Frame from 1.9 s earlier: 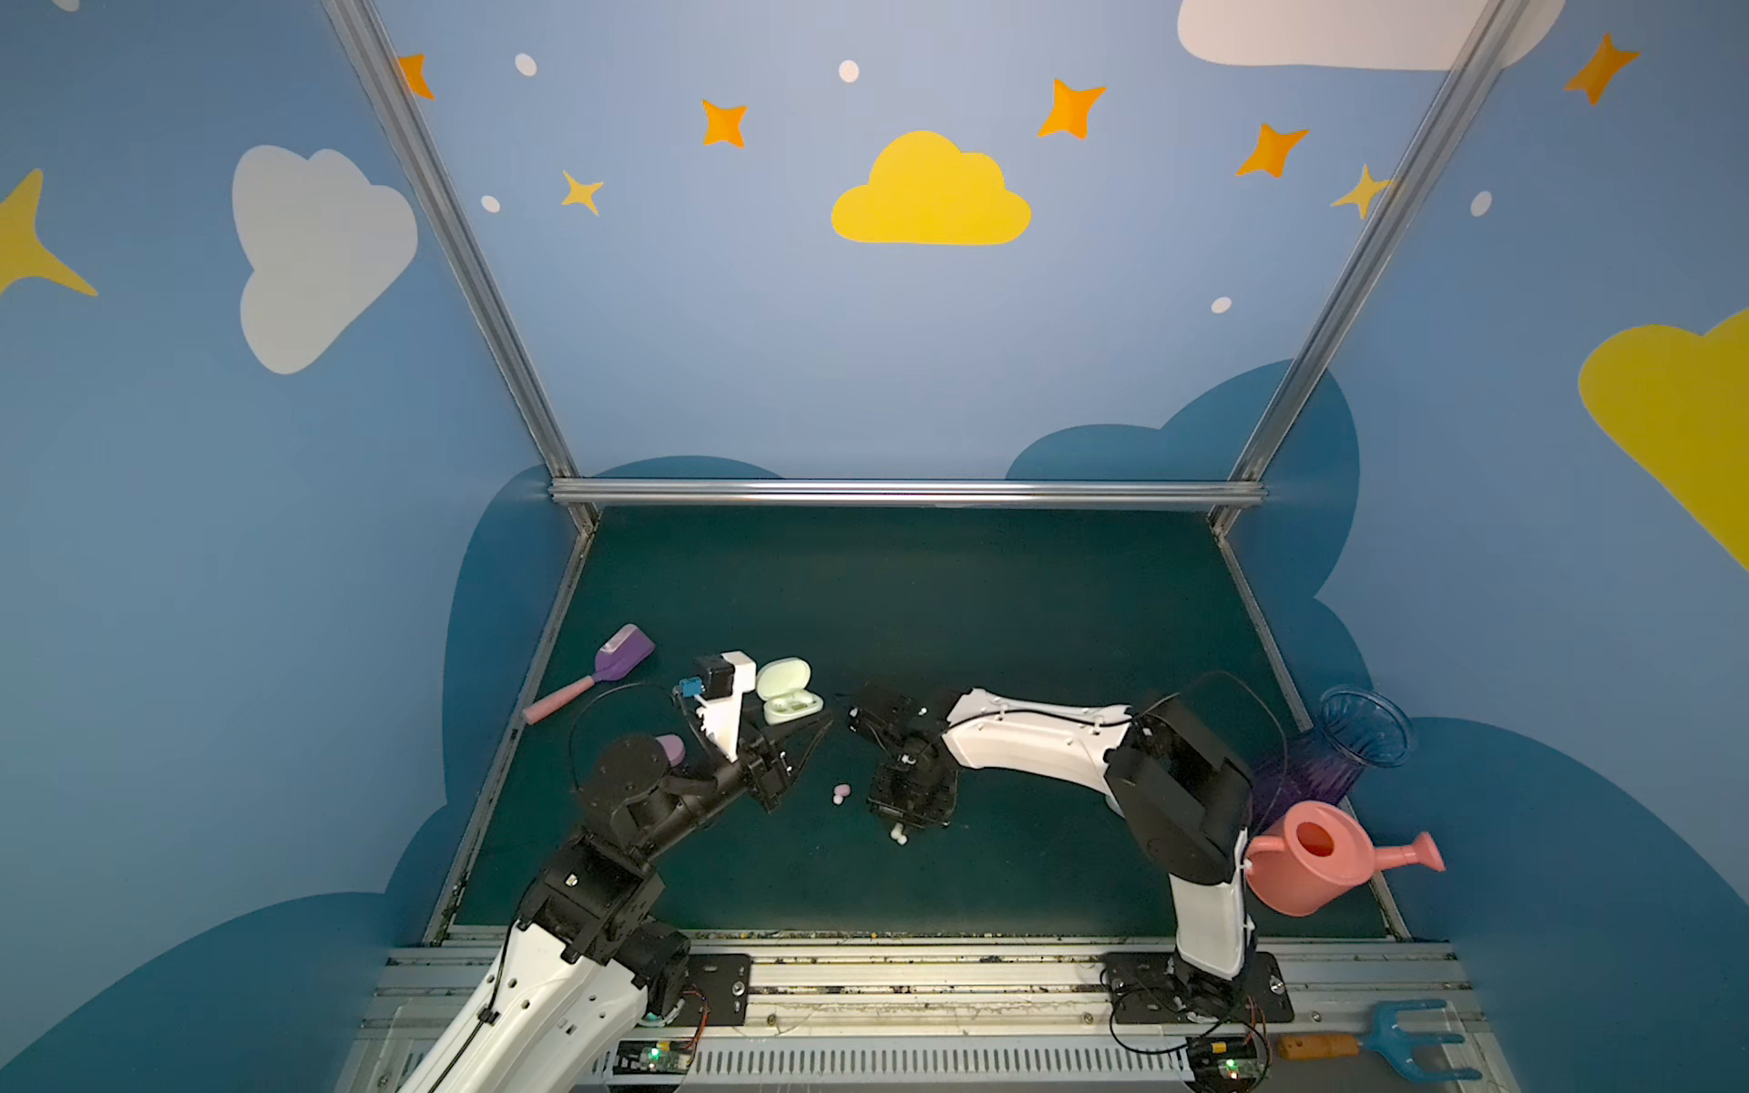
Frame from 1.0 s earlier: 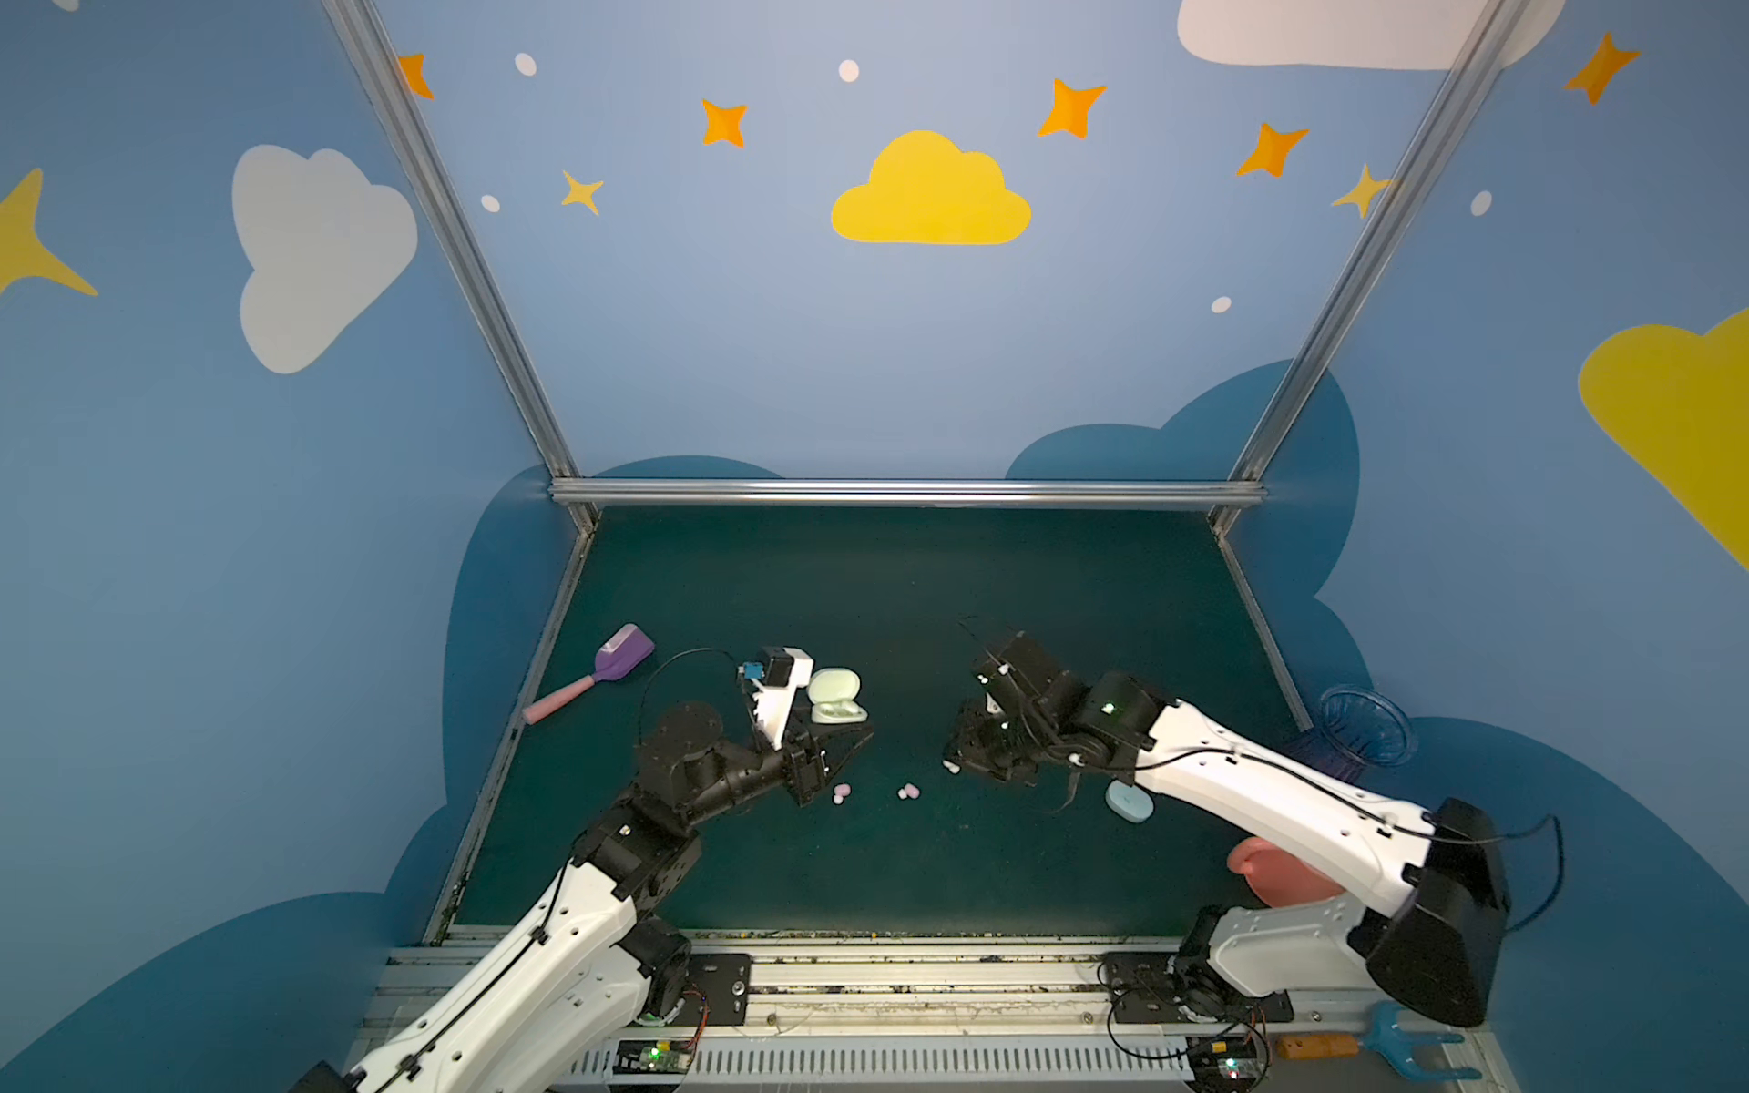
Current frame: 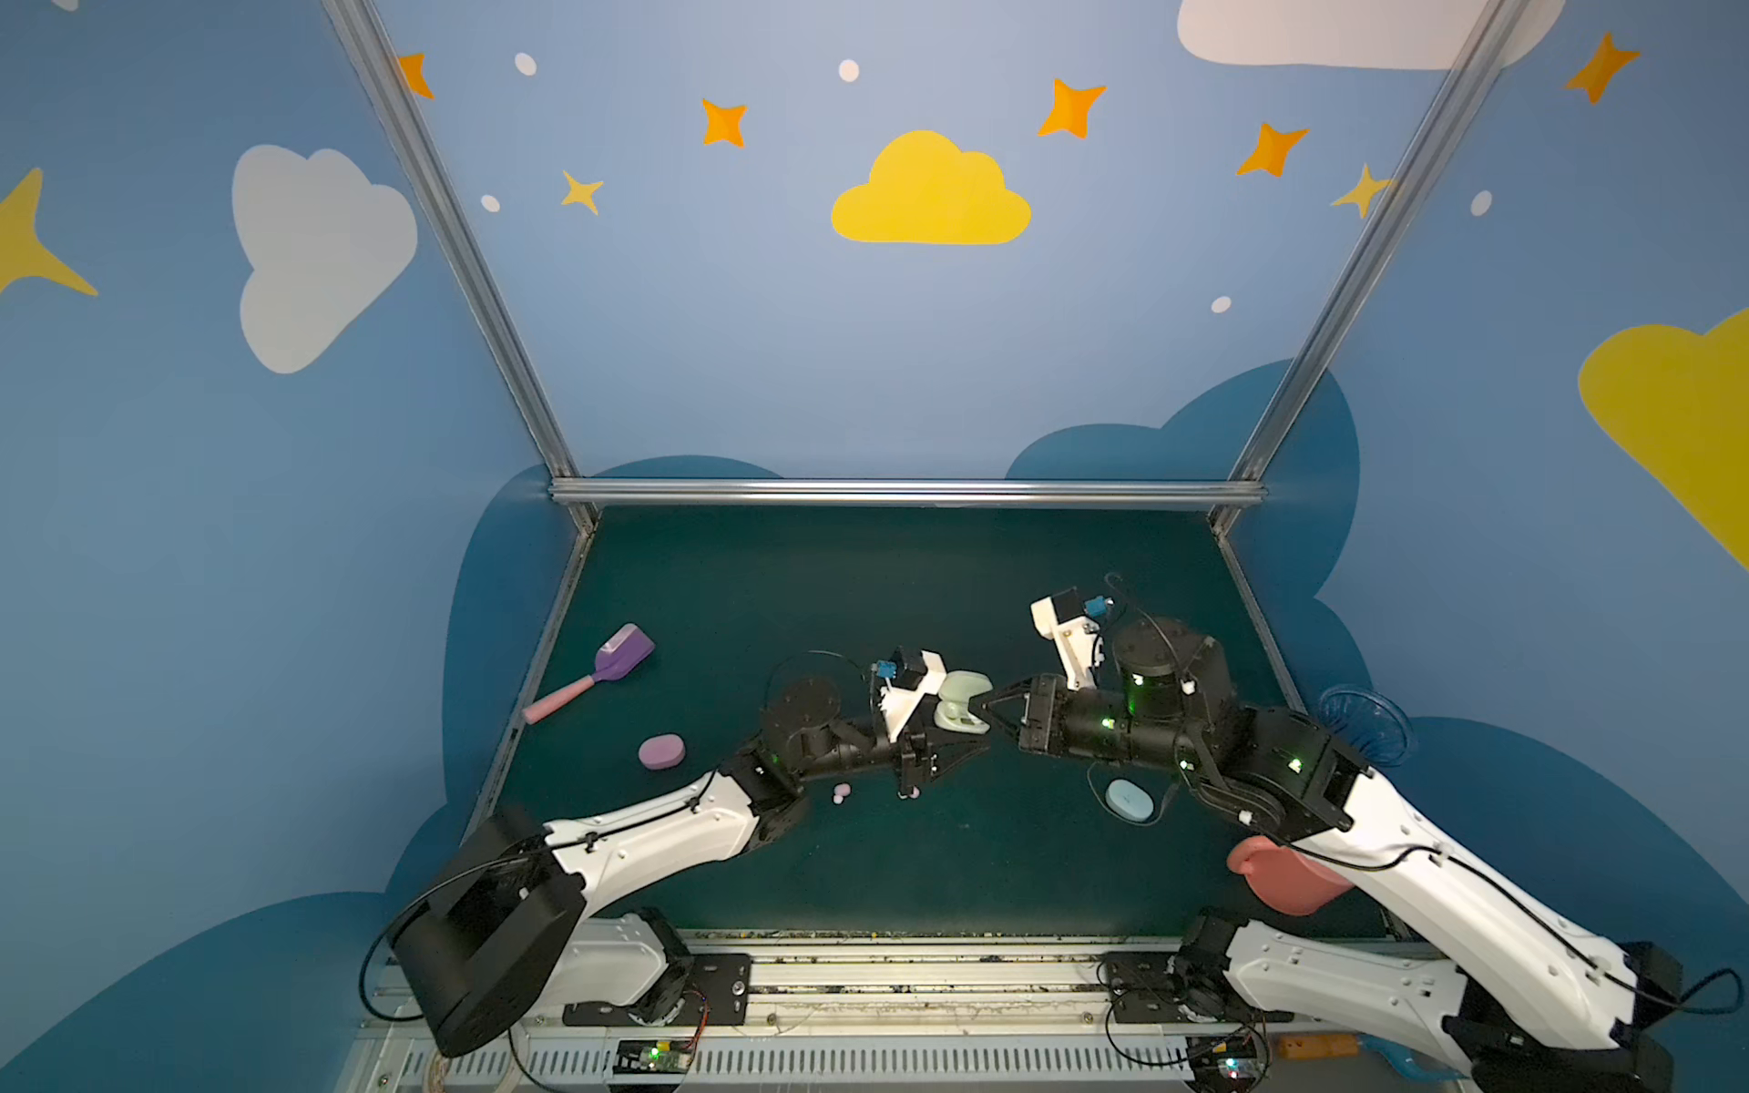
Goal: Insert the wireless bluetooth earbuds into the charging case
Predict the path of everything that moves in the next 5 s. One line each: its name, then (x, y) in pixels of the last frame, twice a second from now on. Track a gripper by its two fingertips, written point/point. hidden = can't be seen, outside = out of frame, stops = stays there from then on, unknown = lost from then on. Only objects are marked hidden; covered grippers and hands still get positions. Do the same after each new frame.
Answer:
mint green charging case: (962, 702) (984, 710) (984, 706) (982, 707) (981, 706) (974, 714) (966, 727) (960, 736) (957, 742) stops
left gripper: (987, 738)/(943, 724) (1014, 751)/(965, 732) (1014, 747)/(962, 730) (1012, 748)/(960, 730) (1009, 749)/(959, 730) (1002, 757)/(952, 739) (993, 769)/(941, 752) (987, 774)/(936, 758) stops
right gripper: (970, 702)/(973, 713) (967, 702)/(973, 710) (965, 705)/(971, 713) (967, 707)/(972, 715) (970, 708)/(973, 718) (973, 685)/(977, 696) (977, 654)/(982, 665) (974, 661)/(980, 673) (967, 694)/(973, 706) (961, 726)/(966, 739) (958, 734)/(965, 755)

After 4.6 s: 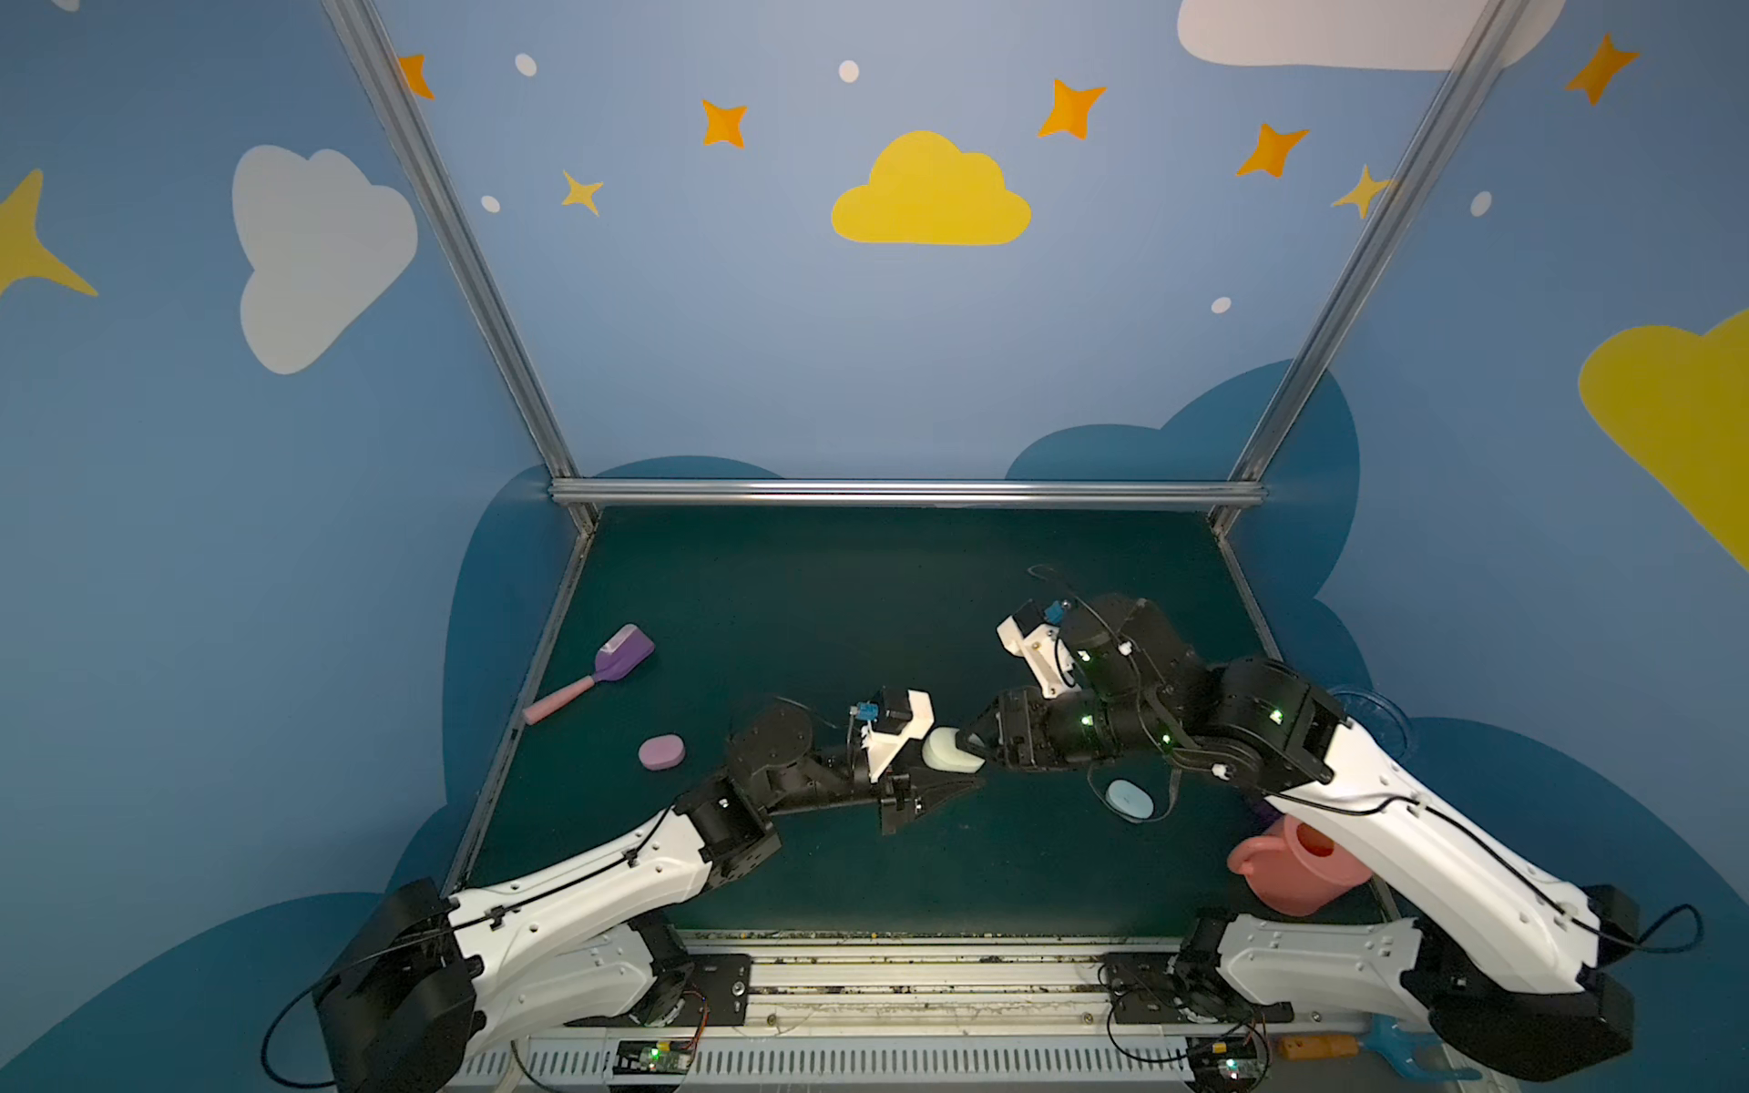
mint green charging case: (954, 749) (955, 754) (956, 760) (957, 765) (973, 765) (1085, 732) (1118, 734) (1131, 737) (1131, 738) (1131, 738) hidden
left gripper: (981, 779)/(929, 762) (981, 781)/(929, 764) (981, 784)/(929, 766) (981, 787)/(929, 768) (987, 812)/(921, 781) (943, 792)/(902, 787) (927, 792)/(890, 789) (911, 779)/(877, 783) (855, 754)/(842, 731) (791, 727)/(782, 684) (734, 696)/(715, 656)
right gripper: (959, 732)/(965, 746) (958, 734)/(966, 757) (957, 736)/(966, 768) (957, 738)/(967, 779) (959, 743)/(978, 776) (1068, 716)/(1099, 746) (1104, 716)/(1136, 748) (1114, 713)/(1154, 752) (1122, 696)/(1167, 739) (1104, 698)/(1147, 735) (1077, 720)/(1118, 748)

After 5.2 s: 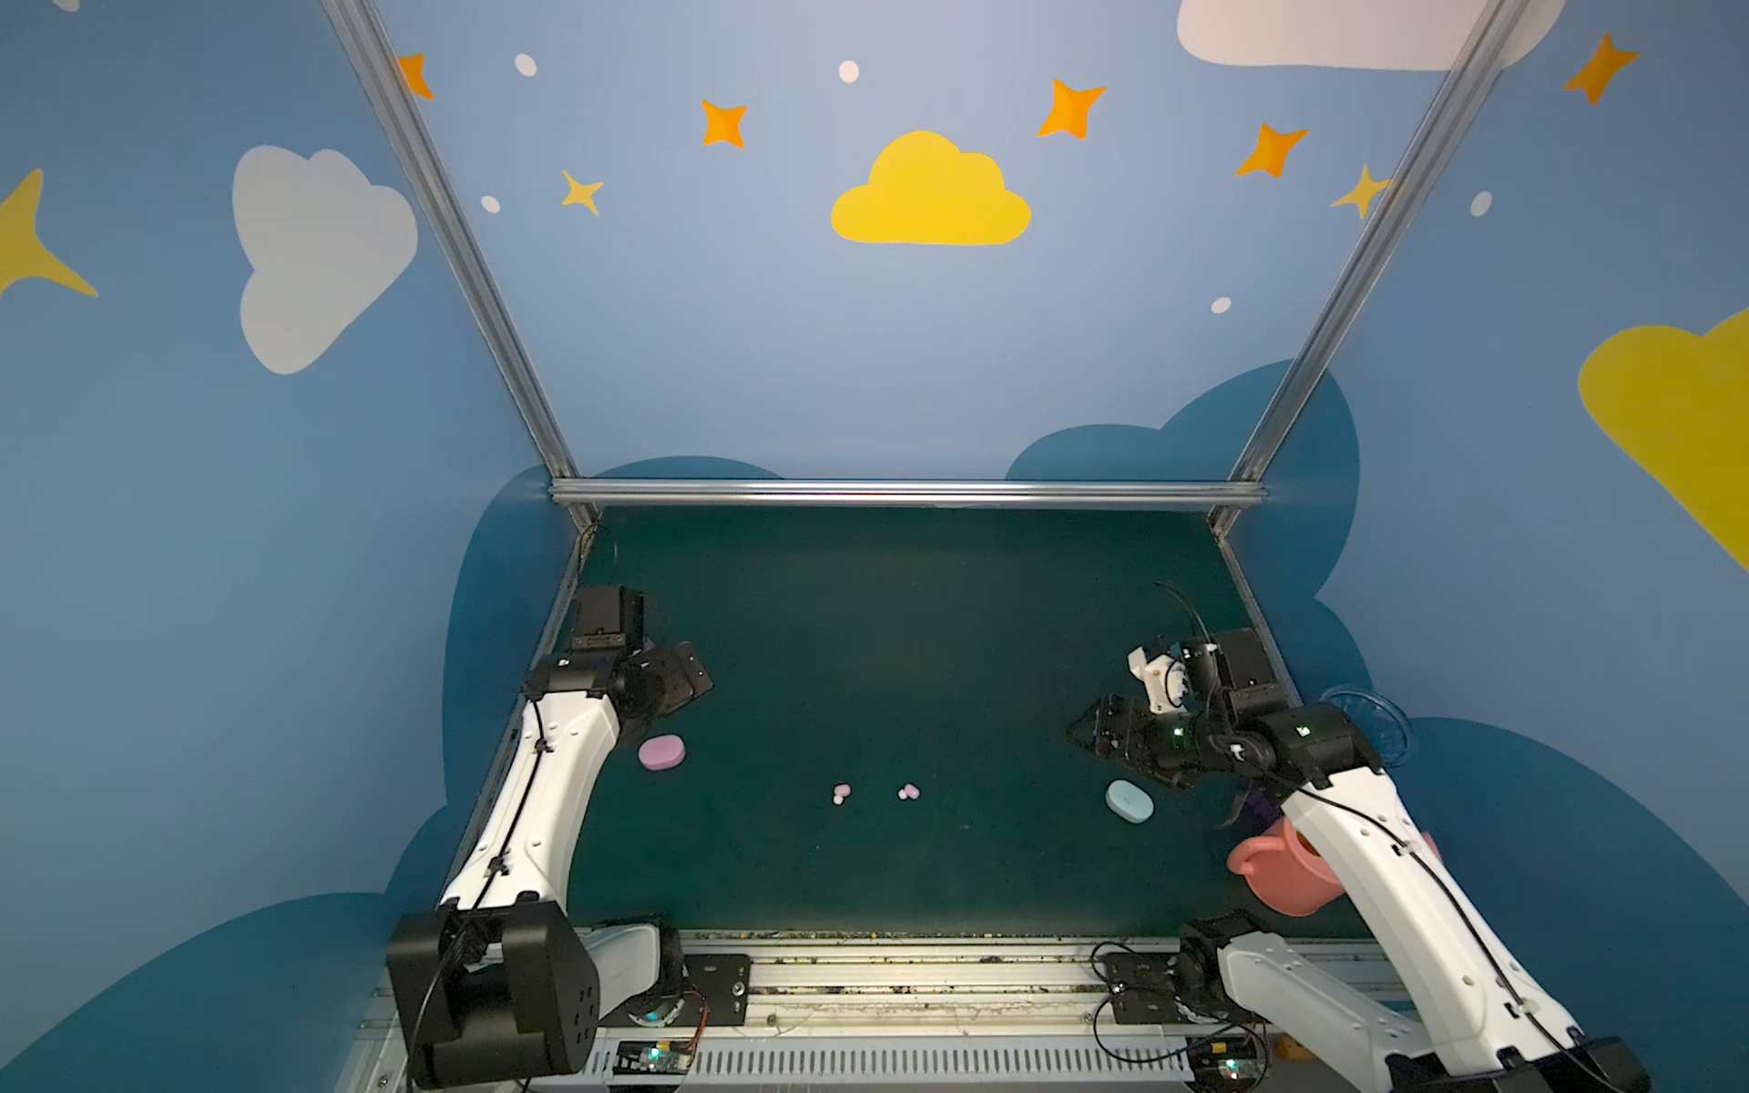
left gripper: (710, 683)/(689, 645) (690, 695)/(673, 660) (678, 708)/(662, 676) (676, 719)/(653, 702) (673, 731)/(637, 745) (683, 742)/(626, 788) (700, 739)/(629, 808) (713, 733)/(642, 803) (725, 723)/(653, 795) (734, 702)/(661, 775) (739, 670)/(673, 735)

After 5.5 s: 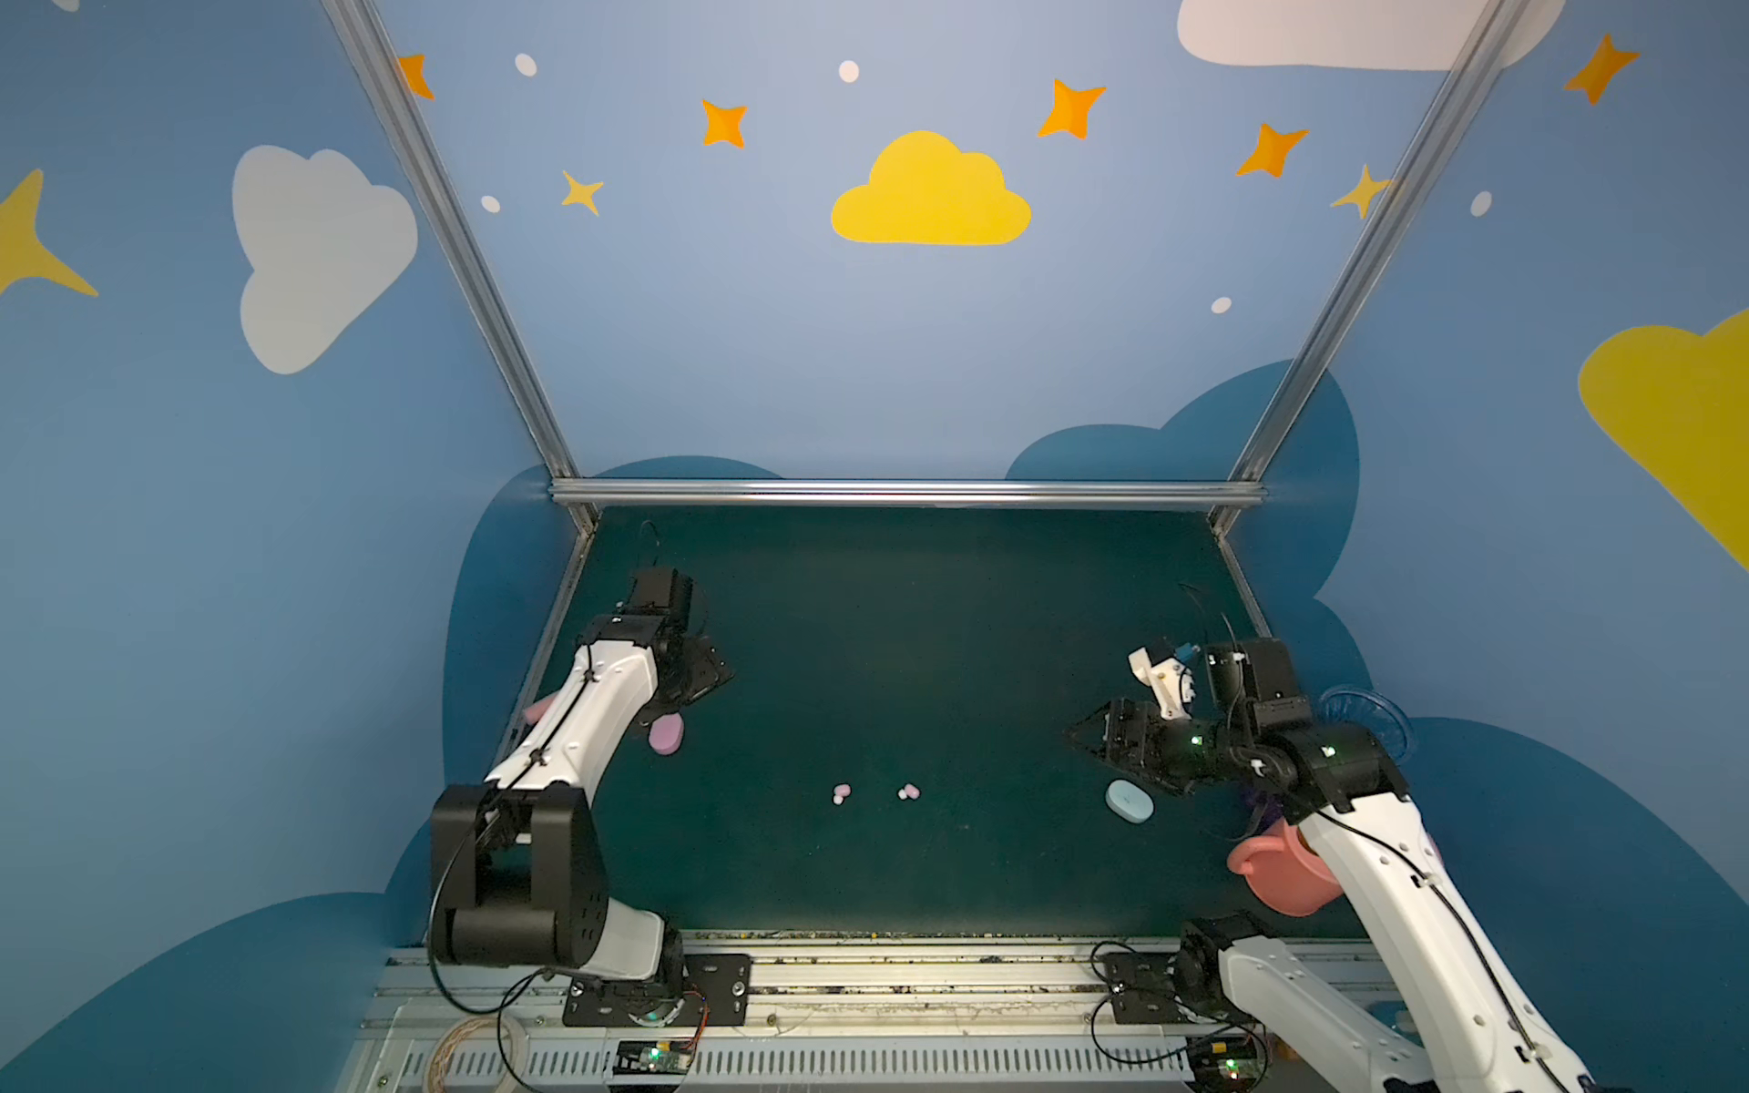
pink charging case: (667, 732) (667, 732) (667, 732) (667, 732) (669, 732) (672, 732) (894, 746) (934, 762) (953, 770) stops
left gripper: (730, 672)/(675, 708) (716, 716)/(652, 728) (694, 730)/(637, 733) (693, 732)/(638, 735) (691, 728)/(648, 735) (732, 727)/(698, 731) (856, 743)/(828, 749) (943, 770)/(918, 775) (963, 779)/(940, 776) stops
right gripper: (1066, 732)/(1107, 760) (1066, 732)/(1107, 759) (1066, 729)/(1107, 756) (1066, 728)/(1107, 755) (1066, 730)/(1107, 757) (1060, 726)/(1099, 755) (1036, 721)/(1066, 753) (999, 725)/(1014, 760) (980, 737)/(988, 772) (968, 750)/(973, 782) (959, 757)/(965, 784)

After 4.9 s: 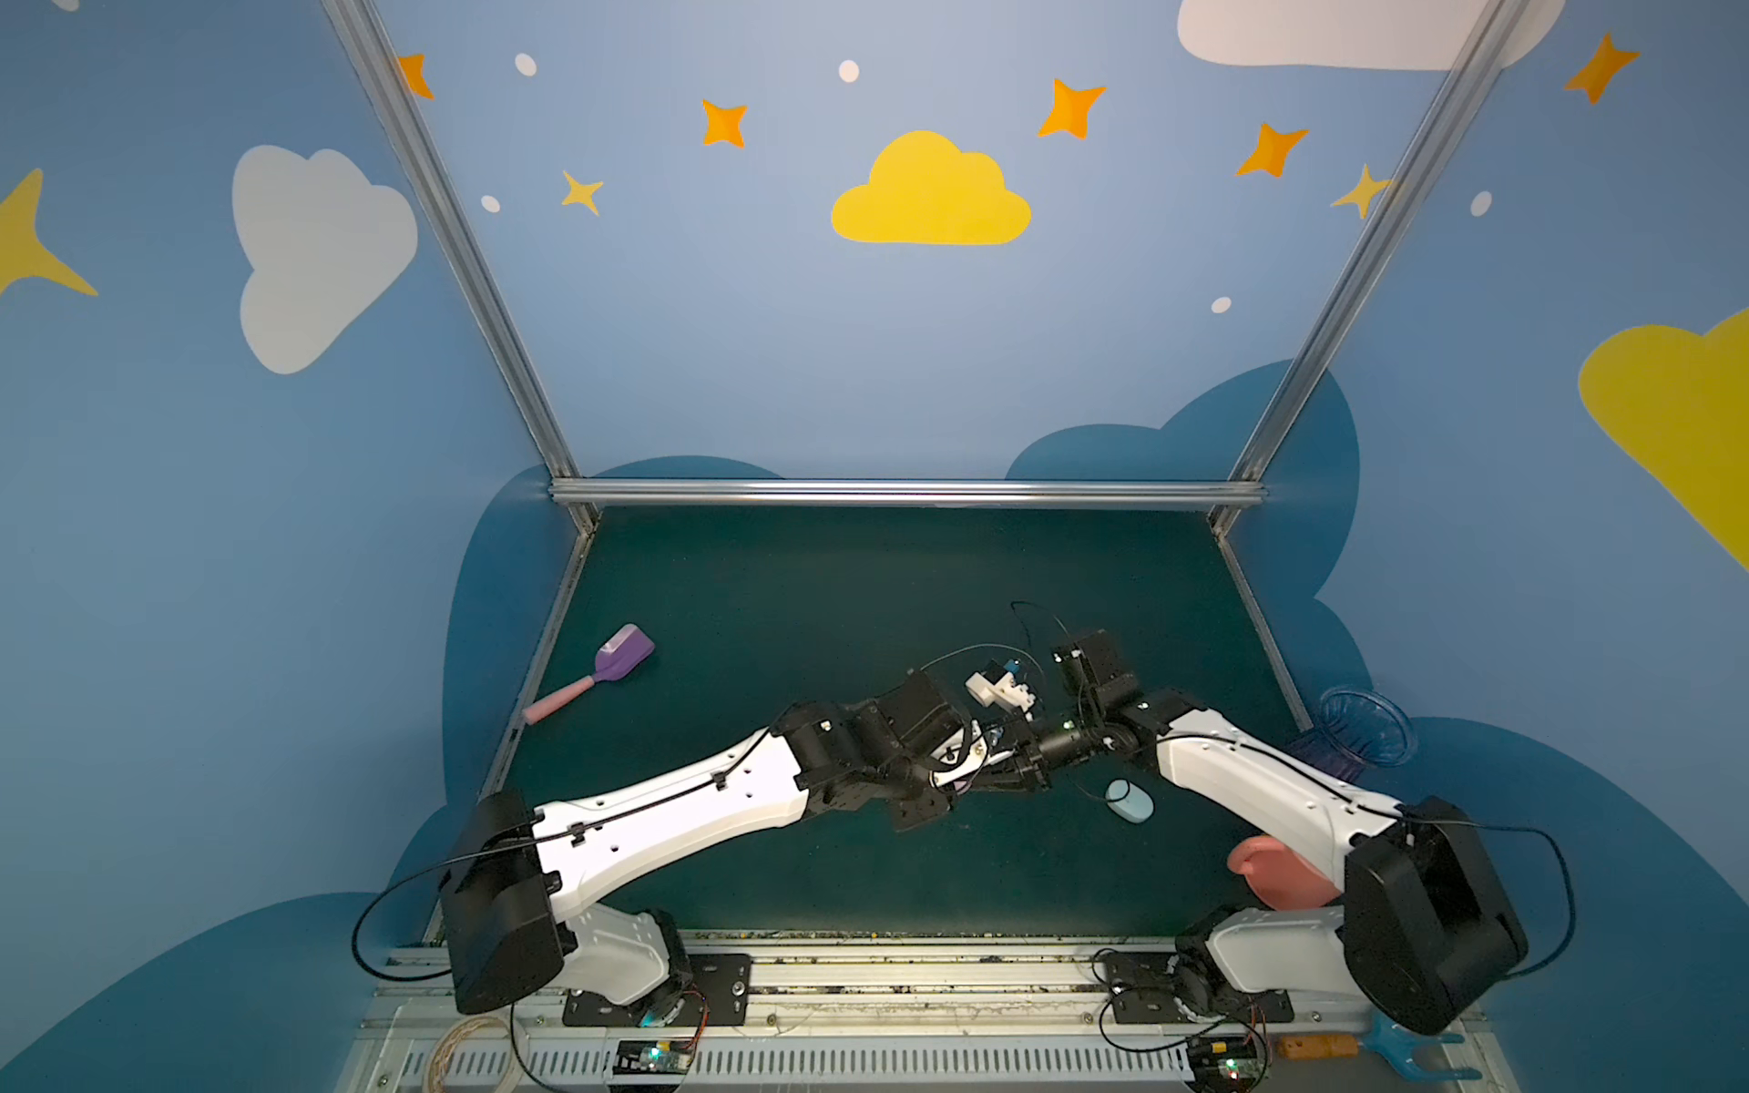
pink charging case: (959, 773) (957, 771) (975, 710) (985, 668) (988, 649) (985, 640) (973, 638) (959, 653) (949, 691) (961, 697) (971, 695)
left gripper: (965, 784)/(943, 773) (959, 817)/(937, 779) (943, 775)/(928, 731) (950, 720)/(935, 676) (966, 684)/(944, 645) (974, 654)/(959, 635) (972, 636)/(956, 637) (958, 650)/(945, 650) (957, 690)/(945, 699) (970, 703)/(952, 701) (978, 703)/(958, 698)
right gripper: (959, 757)/(965, 784) (957, 757)/(965, 781) (985, 699)/(983, 714) (995, 663)/(993, 674) (996, 647)/(995, 659) (995, 641)/(991, 655) (990, 642)/(983, 657) (994, 656)/(986, 684) (996, 678)/(1002, 720) (978, 671)/(985, 721) (974, 666)/(982, 719)

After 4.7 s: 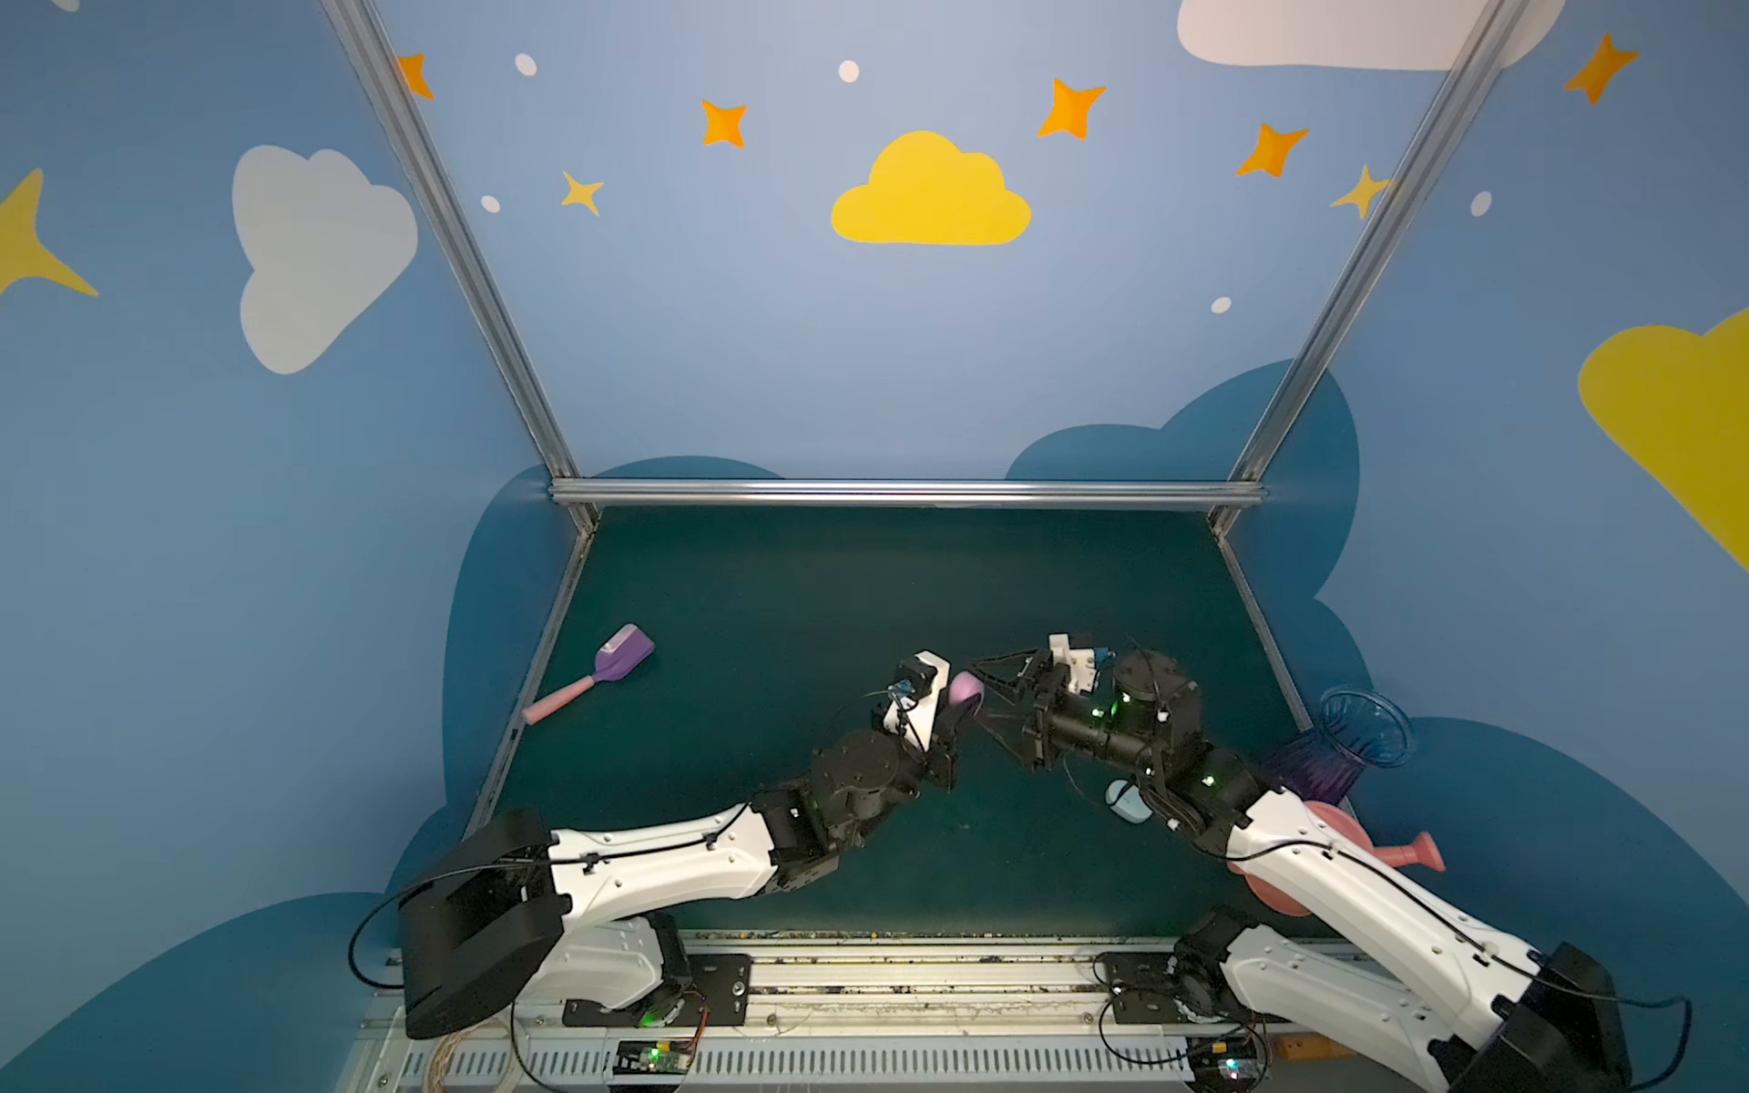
pink charging case: (965, 694) (974, 696) (977, 694) (976, 691) (980, 693) (984, 706) (986, 737) (980, 762) (972, 771) stops
left gripper: (973, 702)/(954, 697) (981, 704)/(962, 699) (984, 703)/(963, 696) (984, 702)/(962, 694) (988, 712)/(954, 698) (982, 737)/(941, 713) (956, 777)/(931, 738) (960, 804)/(940, 760) (972, 812)/(952, 768) stops
right gripper: (973, 667)/(978, 719) (975, 665)/(984, 719) (976, 666)/(985, 715) (977, 668)/(985, 710) (983, 674)/(992, 705) (985, 689)/(999, 715) (982, 718)/(1002, 747) (979, 743)/(998, 771) (975, 751)/(993, 779) stops

